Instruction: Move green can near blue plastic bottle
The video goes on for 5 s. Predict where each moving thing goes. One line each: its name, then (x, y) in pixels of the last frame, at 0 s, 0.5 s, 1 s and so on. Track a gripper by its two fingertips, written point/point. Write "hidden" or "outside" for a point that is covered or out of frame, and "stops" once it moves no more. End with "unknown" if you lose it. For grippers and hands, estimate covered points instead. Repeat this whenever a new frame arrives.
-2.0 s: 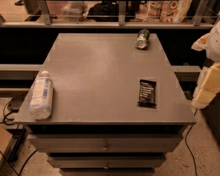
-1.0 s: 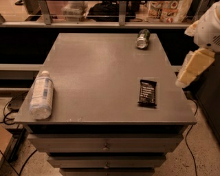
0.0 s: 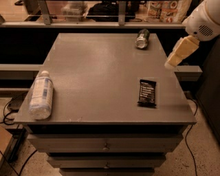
robot gripper with yellow fingers: (168, 66)/(183, 23) (162, 61)/(182, 22) (158, 57)/(178, 23) (153, 52)/(173, 25) (149, 47)/(168, 26) (145, 45)/(164, 27) (140, 43)/(160, 29) (134, 38)/(152, 29) (131, 36)/(147, 29) (130, 36)/(145, 30) (130, 37)/(145, 32)

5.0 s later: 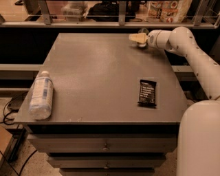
green can: (143, 38) (139, 34) (137, 29) (131, 23) (128, 26) (112, 34) (96, 49) (88, 59) (80, 65) (77, 68) (71, 73)
robot gripper with yellow fingers: (130, 37)/(145, 32) (134, 36)/(142, 31) (133, 31)/(141, 25) (128, 28)/(135, 21) (126, 31)/(132, 23) (111, 39)/(117, 29) (96, 54)/(101, 42) (89, 65)/(93, 52) (82, 70)/(86, 57) (79, 73)/(82, 59) (74, 78)/(77, 64)

